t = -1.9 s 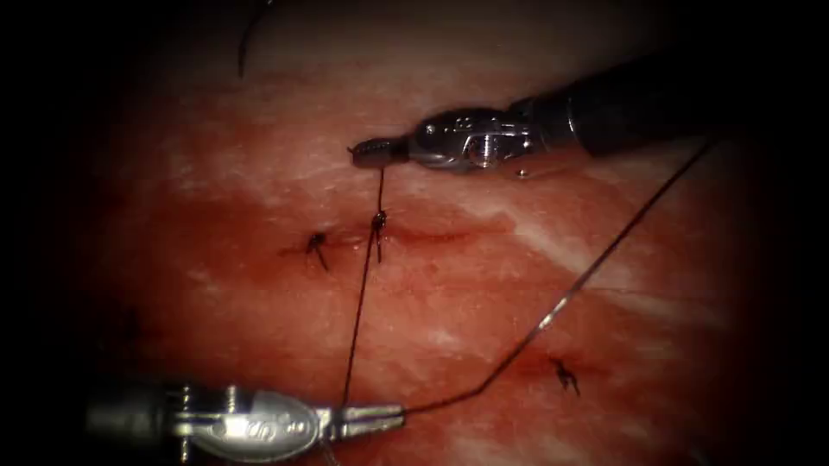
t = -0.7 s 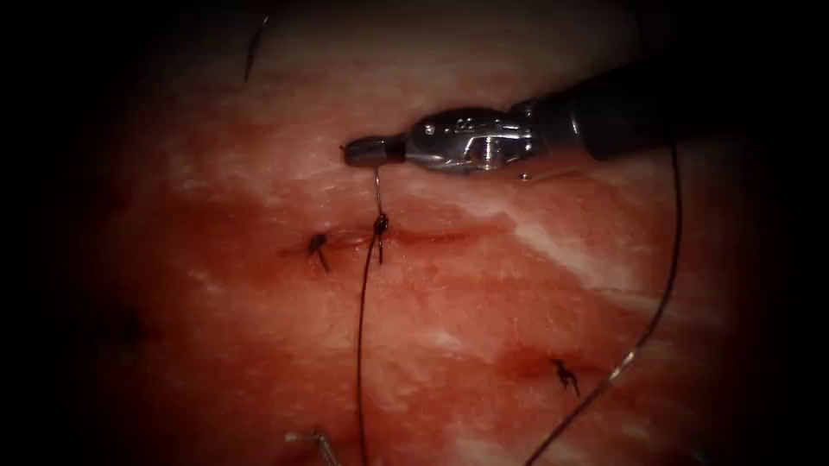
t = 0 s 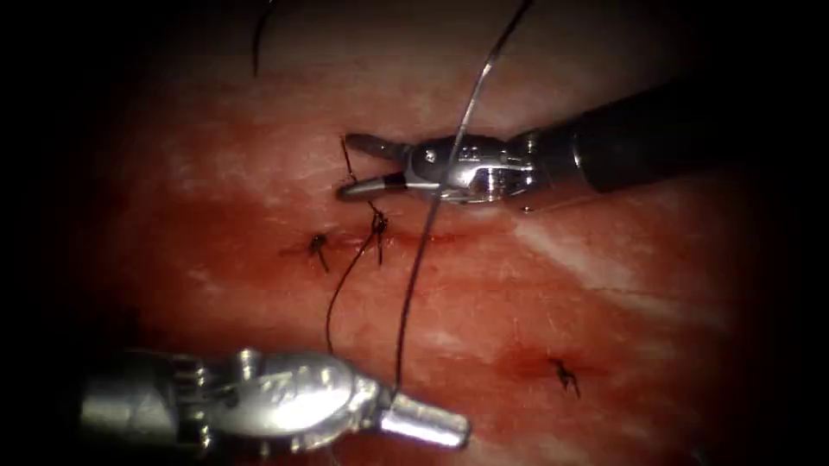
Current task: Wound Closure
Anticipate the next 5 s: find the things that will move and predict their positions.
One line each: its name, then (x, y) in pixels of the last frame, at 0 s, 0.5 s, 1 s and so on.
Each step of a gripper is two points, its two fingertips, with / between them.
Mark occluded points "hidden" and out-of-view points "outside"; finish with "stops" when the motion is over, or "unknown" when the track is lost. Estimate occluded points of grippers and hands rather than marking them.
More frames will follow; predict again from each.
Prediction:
black suture thread: (405, 312) (422, 153) (354, 127) (367, 132) (371, 127) (376, 122) (371, 122) (353, 126) (350, 142) (366, 135) (343, 147)
curved suture needle: (260, 28) (263, 23) (264, 13) (268, 9) (239, 17) (209, 24) (188, 29) stops
short black suture tail: (355, 176) (347, 180) (345, 181) (342, 184) (337, 194) (333, 204) stops
left gripper: (469, 423)/(464, 441) (508, 228)/(501, 243) (426, 89)/(421, 104) (455, 58)/(451, 70) (440, 74)/(437, 83) (426, 89)/(424, 97) (411, 107)/(409, 114) (389, 102)/(388, 109) (390, 93)/(389, 103) (409, 87)/(407, 96) (404, 118)/(402, 127)
right gripper: (346, 138)/(338, 194) (311, 201)/(307, 254) (284, 220)/(282, 280) (273, 227)/(275, 286) (292, 226)/(293, 273) (310, 225)/(311, 260) (325, 211)/(322, 243) (345, 199)/(330, 247) (349, 194)/(328, 252) (324, 203)/(306, 264) (324, 199)/(306, 259)

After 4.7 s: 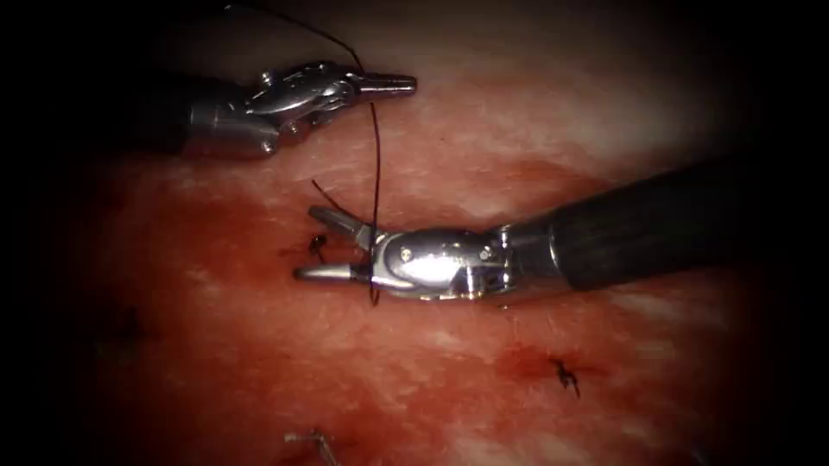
black suture thread: (376, 123) (321, 164) (266, 205) (254, 248) (307, 295) (326, 305) (336, 305) (316, 287) (275, 257) (273, 183) (302, 108)
curved suture needle: (194, 25) (188, 30) (181, 36) (177, 39) (175, 41) (156, 85) (134, 139) (115, 171) (100, 189) hidden hidden
short black suture tail: (337, 206) (338, 209) (339, 212) (341, 213) (344, 212) (349, 214) (354, 215) (363, 212) (374, 205) (380, 221) (386, 249)
left gripper: (416, 82)/(414, 91) (395, 142)/(394, 151) (375, 203)/(374, 212) (364, 255)/(363, 264) (368, 294)/(367, 304) (366, 306)/(365, 317) (363, 312)/(362, 323) (349, 302)/(348, 312) (329, 281)/(328, 291) (323, 171)/(322, 180) (330, 50)/(330, 58)
right gripper: (310, 211)/(294, 273) (334, 192)/(313, 250) (358, 172)/(333, 226) (359, 164)/(331, 214) (324, 173)/(298, 219) (315, 186)/(297, 217) (312, 199)/(304, 214) (323, 196)/(320, 204) (344, 182)/(342, 190) (359, 206)/(357, 214) (371, 245)/(369, 252)

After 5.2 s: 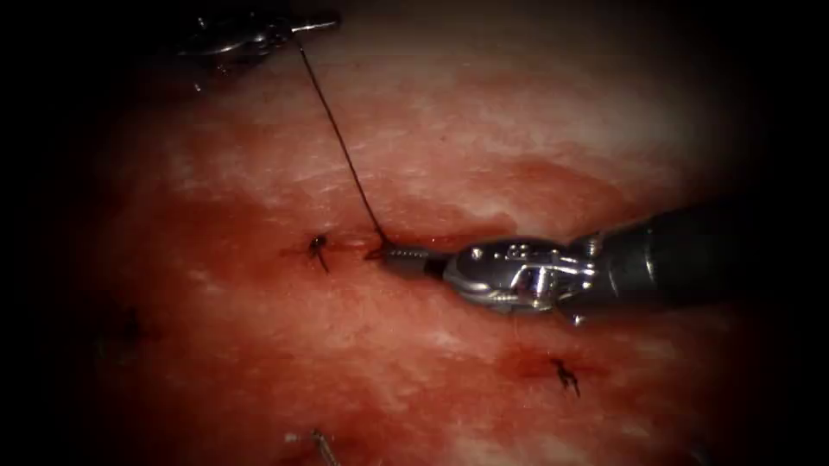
black suture thread: (312, 80) (355, 124) (352, 124) (352, 129) (353, 131) (368, 128) (409, 123) (434, 121) (440, 120) (447, 118) (453, 117)
short black suture tail: (391, 258) (392, 278) (383, 287) (381, 302) (379, 307) (369, 304) (359, 298) stops
right gripper: (381, 254)/(380, 261) (381, 280)/(380, 287) (369, 294)/(367, 302) (365, 318)/(363, 326) (364, 325)/(362, 333) (380, 303)/(361, 340) (412, 255)/(380, 309) (416, 225)/(384, 274) (400, 209)/(370, 253) (384, 194)/(357, 232) (367, 183)/(340, 219)

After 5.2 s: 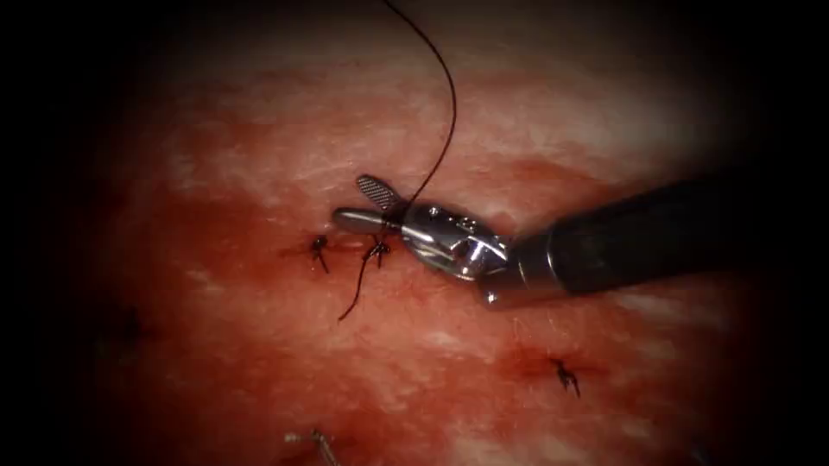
black suture thread: (455, 116) (231, 160) (313, 184) (473, 202) (606, 206) (659, 191) (666, 180) stops
left gripper: outside outside outside (658, 28)/(658, 36) (690, 53)/(690, 60) (661, 64)/(670, 96) (540, 104)/(560, 167) (425, 229)/(433, 286) (366, 281)/(377, 326) (349, 287)/(362, 328) (349, 286)/(358, 316)
right gripper: (360, 180)/(333, 216) (343, 211)/(341, 220) (434, 186)/(414, 230) (501, 227)/(488, 276) (593, 268)/(578, 319) (634, 274)/(616, 324) (595, 274)/(573, 326) (541, 284)/(514, 342) (518, 287)/(491, 347) (508, 288)/(481, 348) (465, 280)/(445, 339)

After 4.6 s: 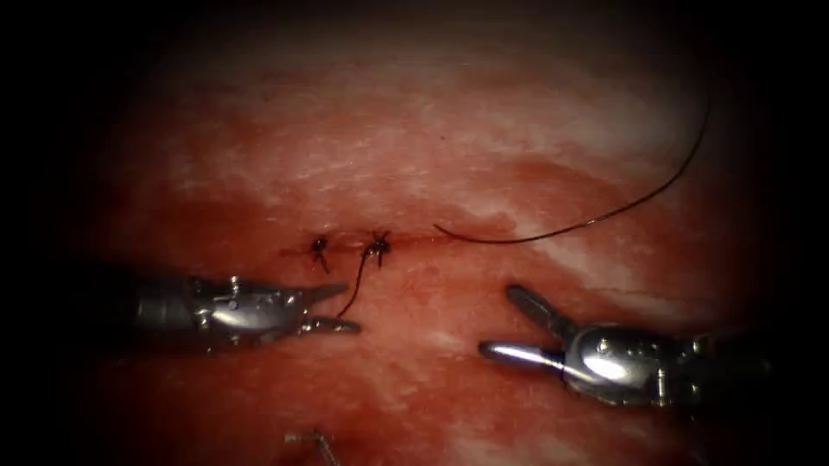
short black suture tail: (355, 295) (351, 289) (348, 282) (347, 280) (351, 285) (354, 289) (351, 290) (338, 299) (293, 310) (171, 276) (165, 278)
left gripper: (347, 287)/(360, 328) (349, 286)/(358, 314) (351, 284)/(355, 300) (354, 284)/(355, 294) (357, 287)/(359, 301) (361, 289)/(362, 308) (363, 294)/(364, 310) (348, 307)/(350, 321) (294, 321)/(295, 332) (175, 282)/(175, 290) (148, 245)/(157, 315)
right gripper: (506, 289)/(479, 348) (455, 278)/(436, 337) (403, 267)/(394, 326) (363, 259)/(360, 315) (340, 255)/(342, 302) (317, 251)/(324, 290) (307, 263)/(312, 285) (307, 266)/(311, 289) (326, 251)/(331, 300) (373, 252)/(372, 307) (374, 257)/(371, 310)

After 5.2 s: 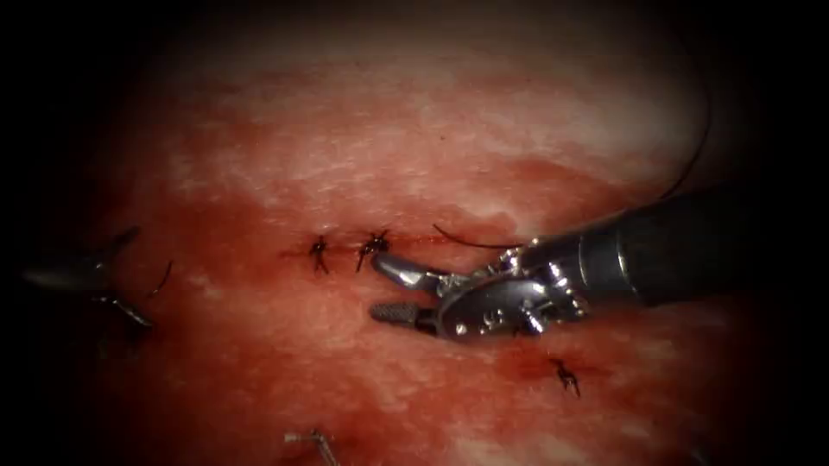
black suture thread: (675, 186) (675, 186) (675, 186) (690, 181) (696, 161) (703, 135) (712, 118) (712, 109) (700, 126) (670, 163) (640, 200)
curved suture needle: hidden hidden hidden hidden hidden hidden (282, 169) (333, 159) (335, 161) (340, 166) (344, 171)
left gripper: (137, 230)/(150, 325) (119, 163)/(137, 216) (139, 85)/(154, 123) (155, 91)/(162, 110) (181, 106)/(183, 113) (288, 115)/(290, 124) (402, 93)/(415, 130) (385, 75)/(414, 155) (313, 101)/(339, 179) (320, 131)/(338, 183) (328, 161)/(336, 188)
right gripper: (374, 259)/(370, 311) (380, 260)/(376, 313) (381, 265)/(377, 320) (374, 268)/(370, 321) (370, 270)/(365, 323) (369, 276)/(365, 329) (370, 283)/(365, 337) (369, 286)/(365, 340) stops

